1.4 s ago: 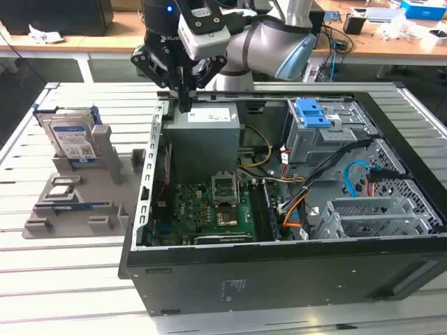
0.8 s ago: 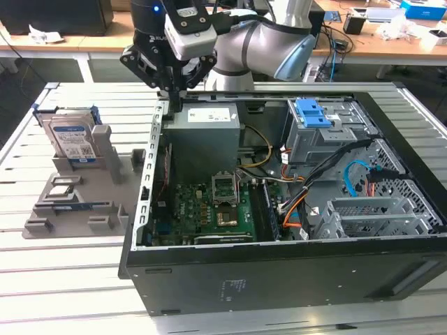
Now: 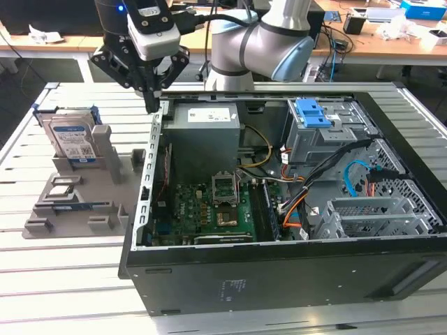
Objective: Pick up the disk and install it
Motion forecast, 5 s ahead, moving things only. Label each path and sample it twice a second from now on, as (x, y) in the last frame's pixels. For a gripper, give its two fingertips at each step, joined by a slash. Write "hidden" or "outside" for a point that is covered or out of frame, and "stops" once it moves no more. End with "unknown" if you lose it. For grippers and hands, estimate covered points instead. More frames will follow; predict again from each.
gripper: (157, 110)/(156, 110) (145, 110)/(145, 110) (131, 110)/(131, 110) (116, 110)/(116, 110) (106, 111)/(105, 111) (90, 111)/(90, 111) (81, 111)/(81, 111) (68, 111)/(67, 111) (56, 111)/(56, 111) (45, 111)/(45, 111) (34, 112)/(34, 112)

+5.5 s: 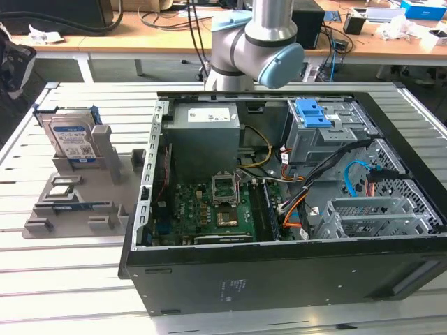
gripper: (23, 112)/(22, 112) (9, 112)/(8, 112) outside outside outside outside outside outside outside stops

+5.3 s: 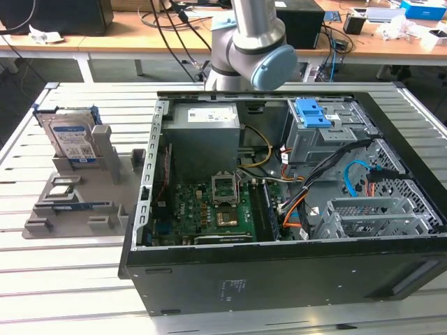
gripper: outside outside outside outside (2, 109)/(2, 109) (19, 109)/(19, 109) (36, 109)/(35, 109) (50, 108)/(50, 108) (51, 108)/(50, 108) (48, 108)/(47, 108) (36, 106)/(36, 106)

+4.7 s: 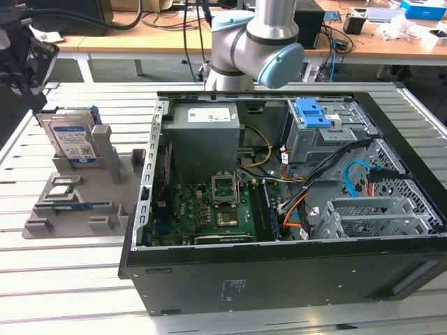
gripper: (44, 108)/(43, 108) (34, 104)/(34, 104) (36, 98)/(35, 98) stops

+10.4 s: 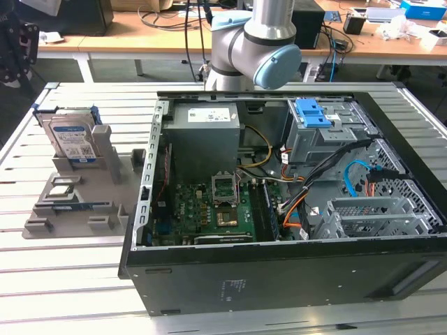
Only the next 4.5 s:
gripper: (31, 98)/(30, 98) (30, 98)/(30, 98) (30, 98)/(30, 98) (29, 98)/(29, 98) (29, 98)/(29, 98) (29, 98)/(29, 98) (31, 96)/(27, 101) (34, 90)/(23, 106) (34, 88)/(22, 106) (37, 84)/(24, 102)

